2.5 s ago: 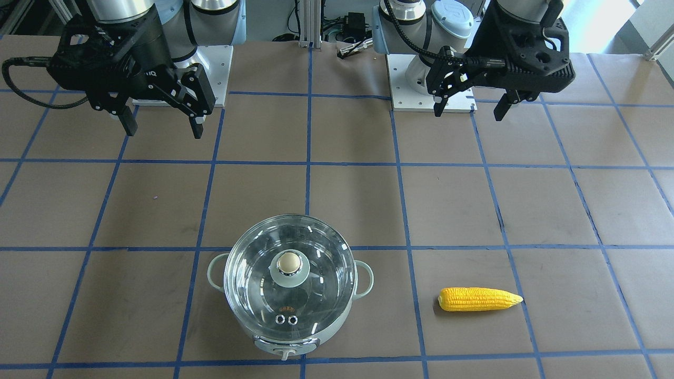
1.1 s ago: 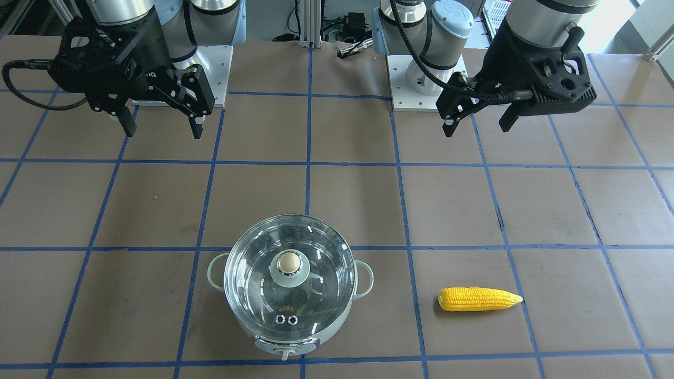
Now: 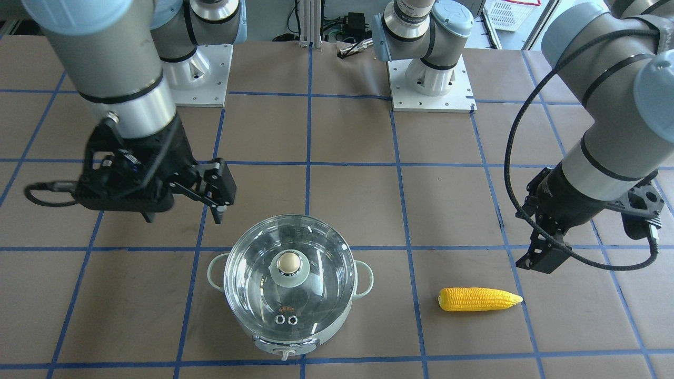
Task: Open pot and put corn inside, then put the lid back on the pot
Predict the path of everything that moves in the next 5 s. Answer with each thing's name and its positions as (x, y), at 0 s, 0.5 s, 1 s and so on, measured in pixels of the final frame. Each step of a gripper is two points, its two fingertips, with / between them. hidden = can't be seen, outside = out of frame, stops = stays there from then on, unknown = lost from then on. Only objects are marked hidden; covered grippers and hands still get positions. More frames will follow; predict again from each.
glass pot lid: (290, 275) (290, 275) (290, 275) (290, 275) (290, 275) (285, 270) (274, 257) (263, 244) (223, 200) (172, 144) (163, 131)
yellow corn cob: (479, 299) (479, 299) (479, 299) (479, 299) (479, 299) (479, 299) (479, 299) (479, 299) (470, 296) (456, 291) (404, 281)
robot's left gripper: (521, 218)/(522, 264) (508, 227)/(519, 272) (496, 243)/(509, 285) (496, 266)/(511, 308) (493, 275)/(507, 316) (476, 279)/(488, 320) (469, 280)/(480, 320) (464, 280)/(473, 317) (464, 283)/(468, 302) (446, 278)/(451, 299) (382, 277)/(385, 298)
robot's right gripper: (214, 219)/(150, 216) (294, 263)/(241, 259) (303, 276)/(253, 272) (305, 275)/(257, 273) (299, 277)/(264, 275) (296, 278)/(270, 276) (298, 276)/(271, 275) (285, 249)/(255, 250) (209, 173)/(176, 172) (172, 131)/(140, 129) (172, 124)/(140, 123)

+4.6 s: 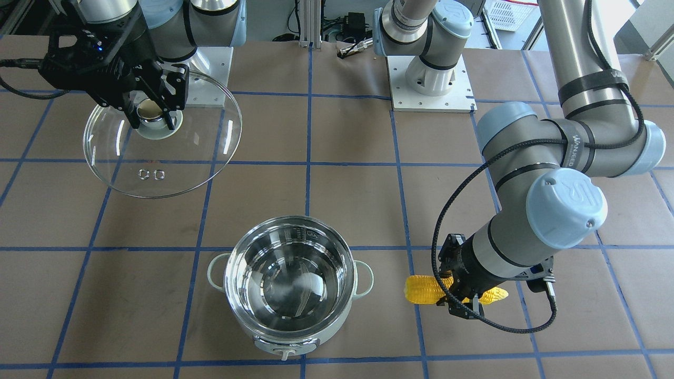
glass pot lid: (162, 133) (163, 131) (163, 130) (163, 130) (163, 130) (163, 130) (161, 130) (160, 130) (166, 149) (179, 189) (199, 222)
yellow corn cob: (454, 291) (391, 278) (332, 267) (319, 270) (307, 274) (296, 277) (294, 278) (292, 279) (290, 279) stops
robot's left gripper: (439, 281)/(444, 303) (361, 272)/(364, 293) (300, 256)/(300, 276) (285, 267)/(287, 286) (284, 271)/(286, 290) (278, 269)/(280, 288) (274, 263)/(276, 282) (277, 253)/(278, 290) (282, 242)/(280, 291) (352, 246)/(351, 298) (435, 238)/(435, 289)
robot's right gripper: (172, 129)/(139, 127) (172, 124)/(140, 122) (172, 124)/(140, 122) (172, 124)/(140, 122) (172, 124)/(140, 122) (172, 124)/(139, 122) (171, 124)/(139, 123) (170, 124)/(137, 123) (167, 125)/(134, 124) (156, 150)/(120, 150) (229, 229)/(197, 228)

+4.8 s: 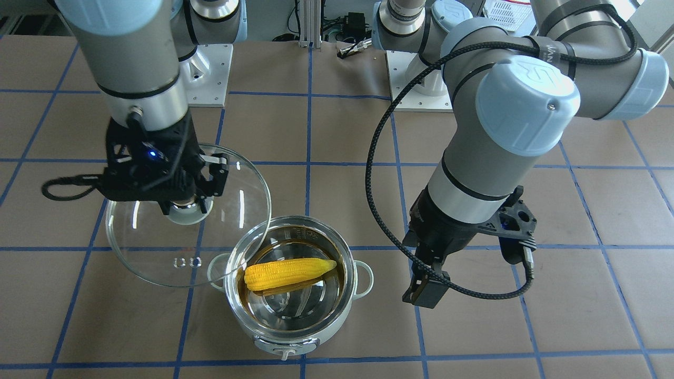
glass pot lid: (189, 216) (223, 235) (257, 254) (288, 272) stops
robot's left gripper: (407, 248)/(408, 300) (496, 202)/(488, 244) (548, 148)/(531, 184) (534, 132)/(504, 164) (514, 131)/(480, 157) (514, 129)/(472, 148) (510, 125)/(465, 140) (507, 122)/(460, 135) (502, 125)/(451, 132) (500, 124)/(445, 127) (493, 110)/(439, 112)
robot's right gripper: (198, 207)/(164, 208) (272, 256)/(243, 254) (298, 274)/(270, 273) (297, 274)/(270, 274) (296, 275)/(269, 275) (297, 274)/(271, 273) (299, 274)/(272, 273) (298, 274)/(271, 274) (297, 277)/(270, 276) stops

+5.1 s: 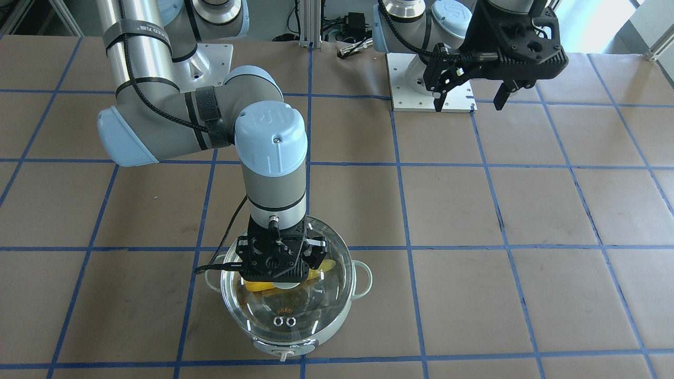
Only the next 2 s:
robot's right gripper: (296, 280)/(270, 279) (295, 280)/(268, 279) (295, 280)/(266, 278) (307, 274)/(256, 271) (264, 190)/(209, 183)

